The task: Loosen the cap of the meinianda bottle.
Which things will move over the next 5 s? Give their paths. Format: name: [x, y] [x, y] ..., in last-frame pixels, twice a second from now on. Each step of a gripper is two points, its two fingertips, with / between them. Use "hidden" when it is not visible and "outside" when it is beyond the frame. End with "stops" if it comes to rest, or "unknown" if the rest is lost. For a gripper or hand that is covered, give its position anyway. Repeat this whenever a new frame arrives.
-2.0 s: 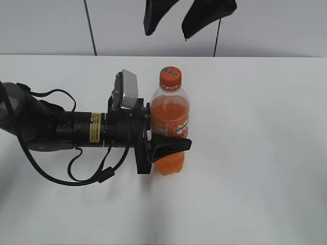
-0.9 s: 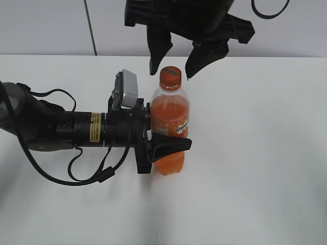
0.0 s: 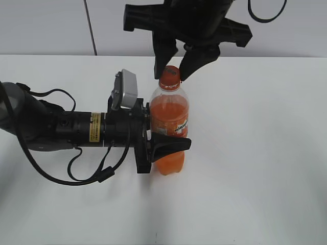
robot's right gripper: [157, 75]/[177, 77] [160, 77]/[176, 74] [165, 82]/[171, 69] [170, 84]/[165, 69] [172, 84]/[164, 69] [172, 84]/[165, 68] [171, 85]/[165, 66] [151, 70]/[154, 52] [132, 38]/[156, 37] [148, 40]/[175, 43] [159, 61]/[185, 62]

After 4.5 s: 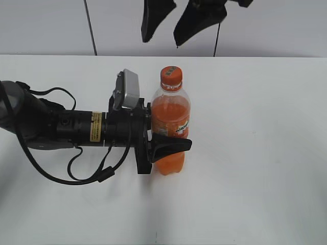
orange bottle cap: [171, 76] [171, 76] [171, 75] [171, 75] [170, 75] [169, 75] [168, 74] [168, 73] [168, 72] [173, 54] [205, 31]
robot's right gripper: [147, 38]/[174, 42] [159, 61]/[185, 62] [156, 73]/[181, 73] [155, 74]/[179, 75] [157, 74]/[177, 75] [159, 76]/[176, 74] [162, 79]/[169, 68] [167, 81]/[167, 66] [168, 78]/[167, 64] [167, 60]/[169, 45] [197, 35]/[207, 25]

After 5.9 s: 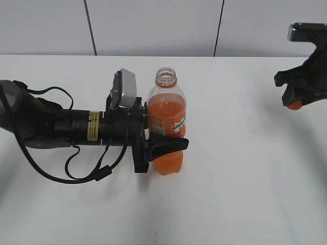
orange bottle cap: [294, 104] [283, 131] [281, 132] [273, 134] [269, 136] stops
robot's left gripper: [184, 127]/[187, 144] [184, 127]/[187, 144] [184, 127]/[187, 144] [184, 127]/[187, 144] [184, 127]/[187, 144] [184, 126]/[188, 147] [185, 122]/[190, 145] [182, 101]/[187, 126] [178, 58]/[184, 86] outside/[145, 8] [6, 30]/[42, 35]
robot's right gripper: [286, 104]/[299, 104] [275, 131]/[287, 132] [274, 131]/[286, 132] [268, 131]/[289, 133] [270, 116]/[292, 118] [273, 101]/[295, 104] [274, 104]/[296, 106] [274, 106]/[297, 109] [281, 86]/[305, 90] [296, 59]/[322, 63] [306, 59]/outside

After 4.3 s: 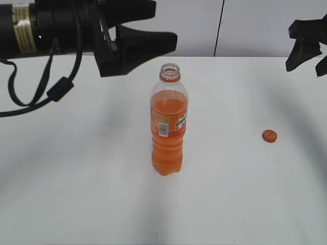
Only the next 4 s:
robot's left gripper: [159, 11]/[172, 36] [34, 3]/[67, 15] outside/[34, 48] outside/[5, 98] outside outside stops
robot's right gripper: [290, 69]/[315, 73] [304, 54]/outside [310, 66]/outside outside outside outside outside stops

